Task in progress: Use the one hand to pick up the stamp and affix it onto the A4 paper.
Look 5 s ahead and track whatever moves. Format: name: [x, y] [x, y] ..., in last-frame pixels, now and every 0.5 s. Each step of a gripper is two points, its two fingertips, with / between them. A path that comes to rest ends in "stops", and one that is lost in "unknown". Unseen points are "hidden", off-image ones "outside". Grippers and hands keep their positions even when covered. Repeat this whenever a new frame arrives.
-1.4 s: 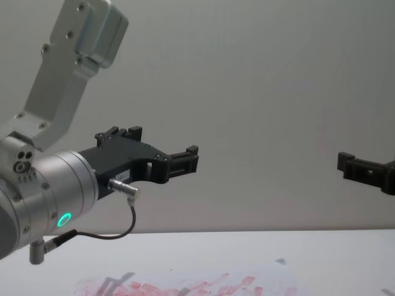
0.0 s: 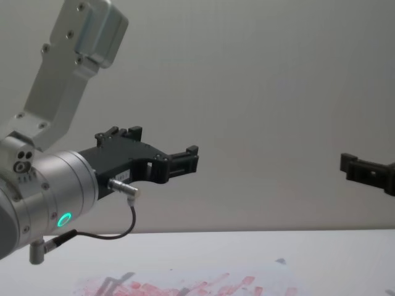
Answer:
wooden block stamp: hidden hidden hidden hidden hidden hidden hidden [390, 255] [353, 227] [308, 227] [274, 260]
right gripper: [344, 162]/[394, 146] [375, 206]/[394, 190] outside outside outside outside outside outside [328, 226]/[351, 216] [308, 245]/[331, 235] [274, 276]/[296, 267]

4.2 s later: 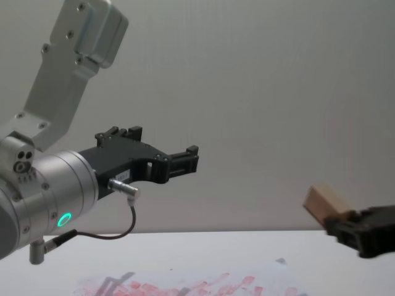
wooden block stamp: [328, 208] [294, 240] [260, 273] [251, 284] [248, 291] [247, 286] [257, 240] [305, 197] [353, 205] hidden hidden
right gripper: [328, 226]/[351, 216] [294, 257]/[317, 248] [260, 288]/[283, 279] [254, 295]/[276, 289] [256, 295]/[277, 293] [253, 293]/[274, 289] [257, 255]/[278, 247] [304, 211]/[325, 204] [352, 220]/[373, 213] outside outside

